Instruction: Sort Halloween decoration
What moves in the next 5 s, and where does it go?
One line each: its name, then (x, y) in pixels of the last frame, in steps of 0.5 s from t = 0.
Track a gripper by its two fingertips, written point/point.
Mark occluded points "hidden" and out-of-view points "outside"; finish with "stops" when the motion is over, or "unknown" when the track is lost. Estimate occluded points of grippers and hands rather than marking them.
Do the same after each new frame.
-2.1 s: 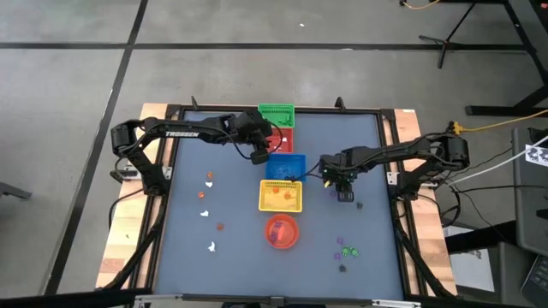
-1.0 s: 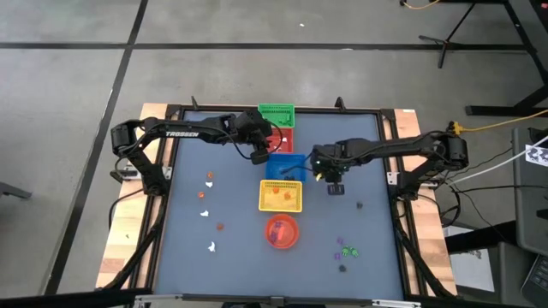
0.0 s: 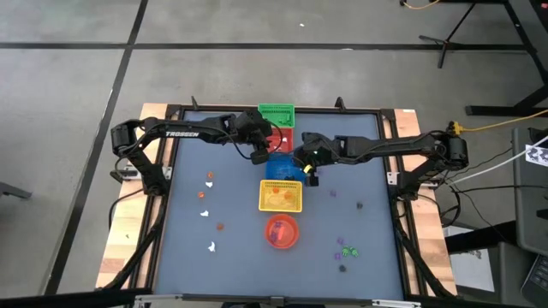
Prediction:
robot's right gripper: (293, 165)/(293, 160) (294, 164)/(295, 150) (304, 162)/(305, 148) (321, 164)/(322, 151) (320, 172)/(321, 159) (319, 176)/(319, 164) (319, 178)/(320, 167) (319, 176)/(319, 171) (319, 175)/(319, 172) (318, 174)/(318, 171) (310, 180)/(309, 177)

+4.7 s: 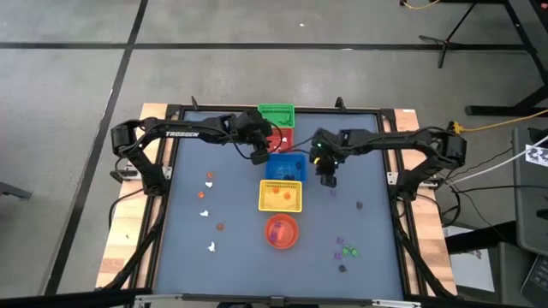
robot's left gripper: (270, 135)/(272, 141) (265, 136)/(267, 142) (244, 150)/(244, 157) (245, 154)/(245, 162) (245, 154)/(245, 162) (245, 154)/(246, 161) (246, 153)/(247, 161) (244, 154)/(244, 162) (233, 158)/(233, 166) stops
robot's right gripper: (317, 175)/(317, 172) (301, 190)/(300, 187) (288, 208)/(287, 205) (286, 198)/(285, 194) (285, 189)/(285, 184) (284, 193)/(282, 182) (288, 199)/(286, 190) (291, 203)/(288, 195) (295, 207)/(290, 200) stops

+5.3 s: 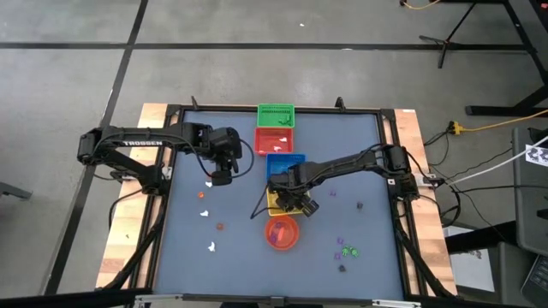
robot's right gripper: (295, 204)/(289, 197) (301, 203)/(294, 197) (301, 205)/(293, 199) (301, 208)/(293, 203) (302, 209)/(294, 203) (303, 205)/(295, 200) (303, 205)/(295, 200) (299, 204)/(297, 202) (296, 203)/(296, 203) (289, 199)/(289, 199) (285, 212)/(285, 212)

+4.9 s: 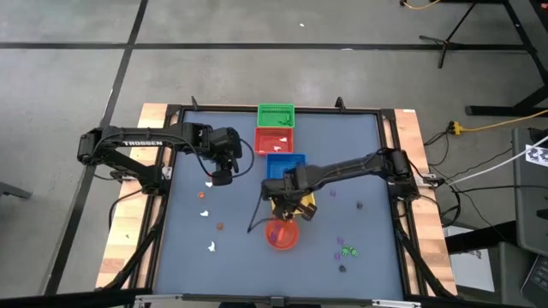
robot's left gripper: (234, 158)/(234, 165) (234, 158)/(234, 165) (234, 158)/(234, 165) (233, 160)/(233, 167) (227, 160)/(228, 170) (209, 173)/(209, 183) (210, 179)/(210, 189) (209, 182)/(208, 191) (208, 181)/(207, 191) (207, 180)/(207, 190) (214, 180)/(214, 189)
robot's right gripper: (285, 207)/(285, 207) (283, 227)/(283, 227) (283, 234)/(278, 232) (289, 222)/(282, 217) (305, 208)/(300, 203) (308, 202)/(303, 196) stops

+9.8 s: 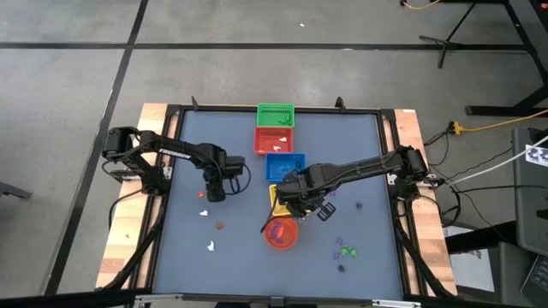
robot's left gripper: (215, 180)/(216, 187) (211, 178)/(212, 185) (210, 180)/(212, 187) (210, 181)/(211, 186) (210, 182)/(211, 185) (212, 182)/(212, 184) (222, 179)/(223, 181) (255, 167)/(256, 170) (272, 137)/(272, 139) (271, 134)/(271, 136) (270, 137)/(273, 144)
robot's right gripper: (308, 201)/(302, 196) (308, 201)/(302, 196) (308, 201)/(302, 196) (308, 201)/(302, 196) (308, 201)/(303, 196) (311, 201)/(305, 195) (324, 204)/(319, 198) (334, 200)/(330, 193) (338, 201)/(335, 194) (333, 203)/(330, 196) (330, 204)/(327, 197)

